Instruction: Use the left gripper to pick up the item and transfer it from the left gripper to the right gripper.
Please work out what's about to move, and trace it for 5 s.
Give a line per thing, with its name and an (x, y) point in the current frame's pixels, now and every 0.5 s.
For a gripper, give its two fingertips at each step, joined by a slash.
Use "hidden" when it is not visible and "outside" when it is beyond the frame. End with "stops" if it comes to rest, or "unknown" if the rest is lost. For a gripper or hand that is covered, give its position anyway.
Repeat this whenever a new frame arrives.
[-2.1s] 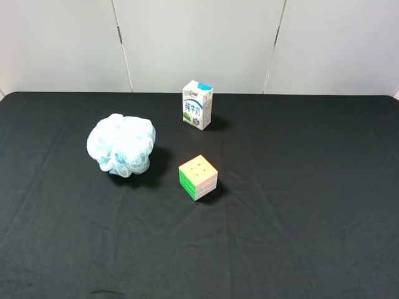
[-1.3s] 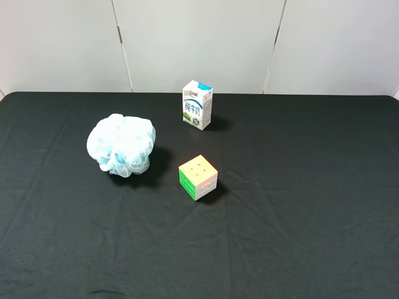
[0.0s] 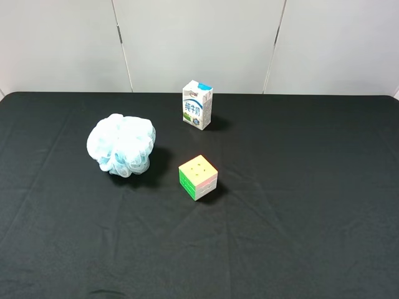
blue and white bath pouf: (121, 145) (121, 145) (121, 145) (121, 145) (121, 145) (121, 144) (124, 144) (121, 136) (116, 126) (111, 117) (122, 110)
left gripper: outside outside outside (56, 131)/(107, 137) (90, 137)/(137, 145) (100, 141)/(139, 148) (118, 142)/(127, 144) (115, 132)/(121, 134) (108, 122)/(115, 123) (103, 112)/(109, 112) (111, 104)/(117, 103)

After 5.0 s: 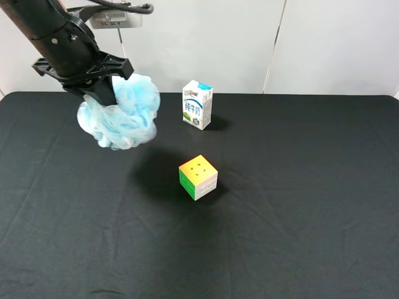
blue and white bath pouf: (118, 111) (159, 99) (197, 94) (229, 95) (262, 95) (266, 95) (266, 95) (259, 95) (251, 94) (247, 98) (247, 100)
left gripper: (108, 105)/(114, 105) (144, 92)/(150, 89) (175, 87)/(182, 82) (203, 88)/(210, 83) (231, 90)/(238, 83) (234, 89)/(241, 83) (234, 89)/(241, 83) (233, 90)/(240, 84) (238, 90)/(246, 84) (242, 87)/(250, 81) (241, 88)/(252, 81)
right gripper: outside outside outside outside outside (363, 144)/(398, 75) (298, 132)/(336, 64) (248, 130)/(283, 61) (223, 129)/(258, 63) (228, 118)/(237, 104) (229, 118)/(237, 105)

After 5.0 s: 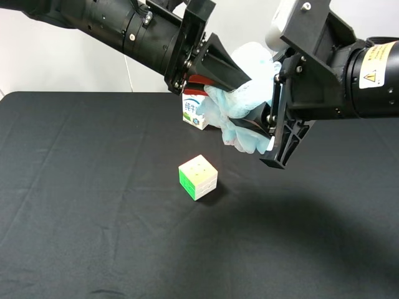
blue and white bath pouf: (247, 98) (245, 115) (246, 118) (247, 120) (247, 120) (247, 121) (247, 122) (247, 123) (247, 124) (250, 128) (258, 140)
left gripper: (243, 87)/(251, 80) (220, 104)/(266, 83) (196, 96)/(235, 74) (169, 87)/(204, 65) (92, 86)/(138, 64) (15, 84)/(72, 63) outside outside outside outside outside
right gripper: (229, 118)/(237, 105) (233, 113)/(239, 105) (233, 114)/(240, 106) (234, 115)/(240, 107) (234, 115)/(240, 107) (234, 115)/(240, 107) (234, 114)/(240, 107) (234, 114)/(240, 107) (234, 114)/(240, 108) (235, 117)/(240, 110) (239, 127)/(244, 120)

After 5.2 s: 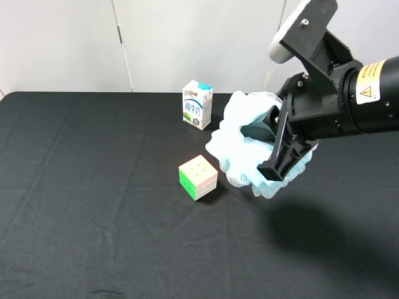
blue and white bath pouf: (261, 143) (292, 145) (305, 166) (302, 174) (299, 178) (295, 173) stops
right gripper: (241, 130)/(246, 123) (274, 128)/(278, 122) (288, 155)/(292, 150) (286, 168)/(289, 159) (282, 178)/(286, 164) (293, 147)/(296, 132) (335, 138)/(352, 111) outside outside outside outside

